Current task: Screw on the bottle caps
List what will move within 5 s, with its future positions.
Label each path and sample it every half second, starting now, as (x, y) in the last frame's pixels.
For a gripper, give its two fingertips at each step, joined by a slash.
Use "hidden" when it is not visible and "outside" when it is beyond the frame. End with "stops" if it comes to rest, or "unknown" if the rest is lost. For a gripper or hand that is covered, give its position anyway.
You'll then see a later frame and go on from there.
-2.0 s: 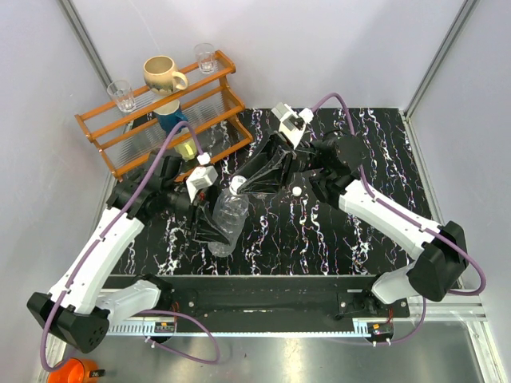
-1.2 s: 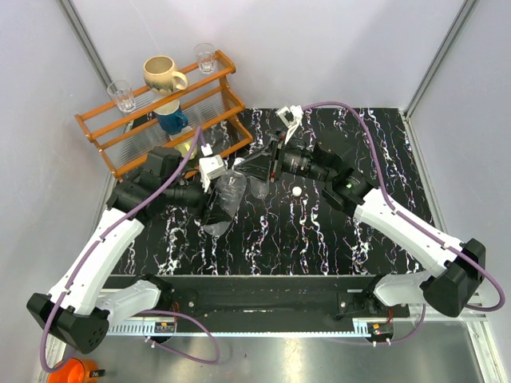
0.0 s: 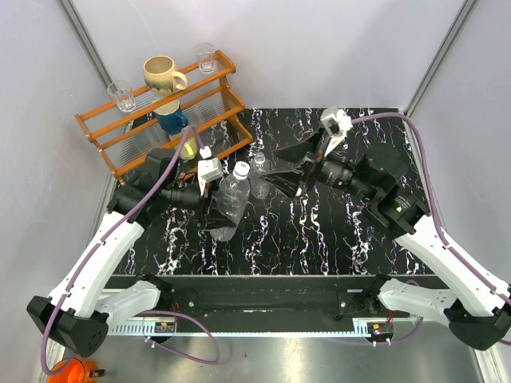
larger clear plastic bottle: (230, 203) (229, 215) (229, 215) (229, 215) (228, 216) (228, 211) (225, 205) (218, 201) (211, 196) (221, 196) (226, 213)
white bottle cap: (241, 168) (237, 175) (237, 176) (236, 176) (235, 176) (238, 174) (234, 170) (231, 167) (229, 165) (236, 165) (237, 181)
left gripper: (236, 226)/(232, 211) (232, 240)/(228, 222) (232, 241)/(228, 223) (231, 241)/(228, 223) (231, 242)/(228, 223) (233, 234)/(228, 217) (231, 226)/(226, 211) (224, 218)/(215, 208) (215, 212)/(204, 205) (226, 213)/(218, 203) (230, 236)/(225, 219)
right gripper: (276, 152)/(261, 176) (241, 163)/(250, 187) (237, 166)/(247, 181) (235, 168)/(241, 182) (233, 170)/(237, 183) (237, 168)/(238, 181) (232, 165)/(229, 175) (230, 164)/(227, 170) (229, 162)/(227, 167) (254, 164)/(246, 169) (258, 169)/(252, 191)

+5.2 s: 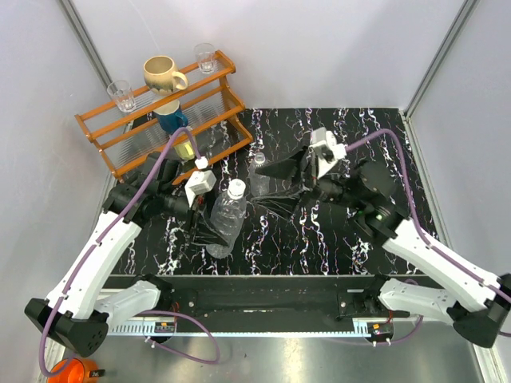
larger clear plastic bottle: (226, 220) (225, 222) (225, 222) (225, 222) (226, 218) (224, 212) (221, 208) (221, 205) (223, 215) stops
white bottle cap: (236, 187) (235, 189) (234, 189) (233, 188) (235, 185) (236, 178) (229, 171) (228, 169) (225, 179) stops
left gripper: (229, 245)/(225, 227) (228, 247)/(224, 228) (228, 247)/(224, 228) (228, 246)/(224, 228) (230, 241)/(226, 224) (230, 235)/(225, 219) (230, 229)/(224, 213) (230, 226)/(224, 211) (230, 241)/(225, 222) stops
right gripper: (255, 170)/(252, 199) (239, 178)/(242, 201) (232, 179)/(237, 197) (230, 179)/(233, 195) (234, 177)/(235, 192) (239, 172)/(236, 183) (233, 169)/(228, 177) (235, 170)/(225, 180) (238, 183)/(230, 202) (230, 172)/(225, 190) (225, 171)/(221, 187)

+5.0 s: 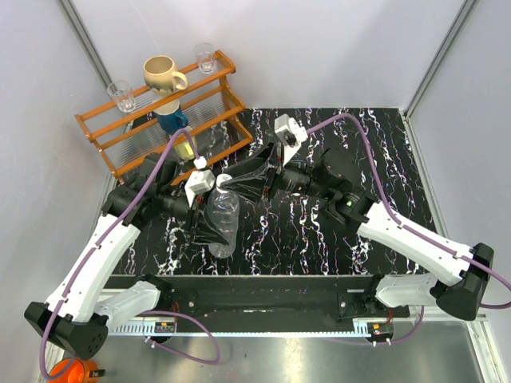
larger clear plastic bottle: (223, 218) (223, 218) (223, 218) (223, 218) (223, 218) (223, 213) (218, 203) (215, 194) (215, 189) (218, 194) (221, 200)
white bottle cap: (224, 181) (223, 180) (223, 180) (223, 180) (224, 180) (234, 177) (232, 168) (228, 161) (226, 156) (229, 160) (232, 165)
left gripper: (229, 243)/(225, 224) (229, 243)/(225, 224) (229, 244)/(225, 224) (229, 244)/(225, 224) (229, 243)/(225, 224) (229, 236)/(225, 219) (223, 220)/(215, 209) (220, 211)/(211, 202) (220, 206)/(211, 197) (224, 213)/(216, 201) (228, 220)/(220, 206)
right gripper: (224, 172)/(220, 187) (221, 170)/(219, 185) (219, 172)/(217, 186) (219, 172)/(217, 186) (221, 172)/(219, 185) (233, 168)/(229, 179) (233, 164)/(229, 169) (234, 162)/(229, 166) (238, 161)/(232, 165) (233, 164)/(225, 169) (227, 168)/(218, 173)

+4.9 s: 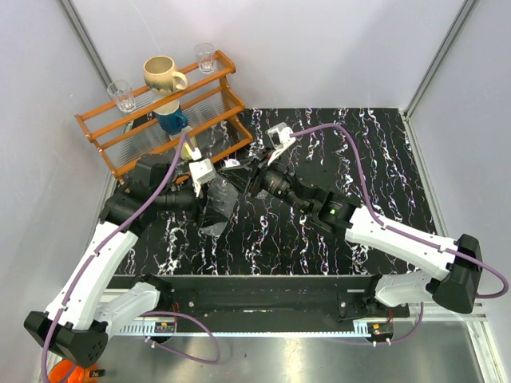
larger clear plastic bottle: (220, 200) (226, 201) (218, 202) (197, 199) (191, 198) stops
white bottle cap: (232, 165) (231, 169) (213, 177) (188, 179) (184, 180) (184, 180) (184, 180) (184, 180) hidden hidden hidden
left gripper: (228, 219)/(220, 206) (225, 217)/(215, 200) (204, 195)/(191, 180) (192, 191)/(185, 172) (192, 191)/(184, 172) (192, 191)/(184, 172) (192, 191)/(184, 172) (198, 192)/(190, 174) (244, 193)/(235, 182) (284, 195)/(273, 190) (299, 197)/(288, 193)
right gripper: (227, 168)/(218, 172) (228, 171)/(218, 177) (213, 180)/(205, 185) (190, 178)/(184, 185) (186, 177)/(180, 184) (187, 177)/(180, 185) (188, 177)/(181, 185) (201, 176)/(194, 188) (287, 176)/(286, 201) (350, 178)/(352, 212) (361, 185)/(361, 217)

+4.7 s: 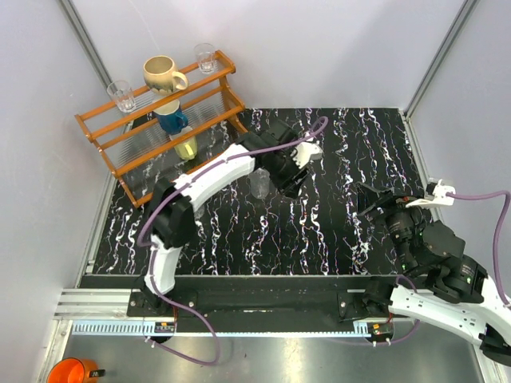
white bottle cap: hidden hidden (296, 191) (296, 191) (296, 191) (296, 192) (294, 187) (285, 168) (277, 159) (272, 161) (271, 162)
left gripper: (295, 197)/(285, 192) (303, 197)/(292, 193) (302, 189)/(292, 187) (299, 187)/(290, 185) (298, 187)/(290, 186) (300, 189)/(291, 190) (297, 184)/(290, 186) (287, 164)/(282, 168) (278, 153)/(274, 158) (273, 155)/(269, 159) (272, 156)/(268, 160)
right gripper: (358, 183)/(358, 215) (365, 187)/(364, 219) (367, 189)/(366, 220) (364, 191)/(363, 221) (362, 191)/(361, 222) (359, 190)/(359, 222) (356, 187)/(351, 216) (354, 169)/(330, 196) (318, 155)/(290, 190) (298, 150)/(278, 182) (286, 150)/(268, 176)

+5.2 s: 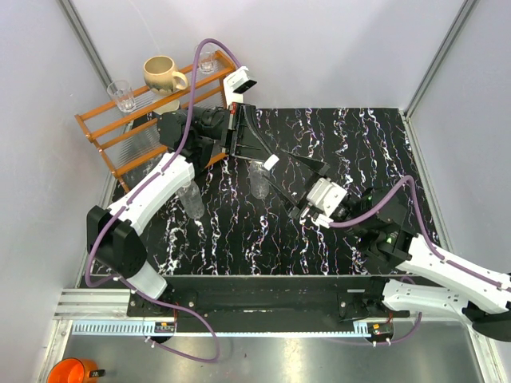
white bottle cap: (271, 162) (271, 162) (271, 163) (271, 162) (271, 162) (270, 162) (277, 164) (322, 165) (322, 168) stops
left gripper: (272, 156)/(268, 160) (272, 156)/(268, 160) (272, 156)/(268, 161) (273, 156)/(269, 161) (272, 156)/(268, 160) (271, 156)/(267, 160) (275, 150)/(264, 157) (265, 130)/(253, 134) (268, 174)/(251, 174) (276, 178)/(257, 179) (278, 179)/(261, 181)
right gripper: (282, 150)/(263, 175) (276, 151)/(261, 169) (275, 155)/(263, 168) (277, 155)/(265, 170) (277, 155)/(265, 170) (275, 156)/(264, 168) (283, 158)/(271, 170) (328, 161)/(315, 172) (328, 163)/(315, 174) stops

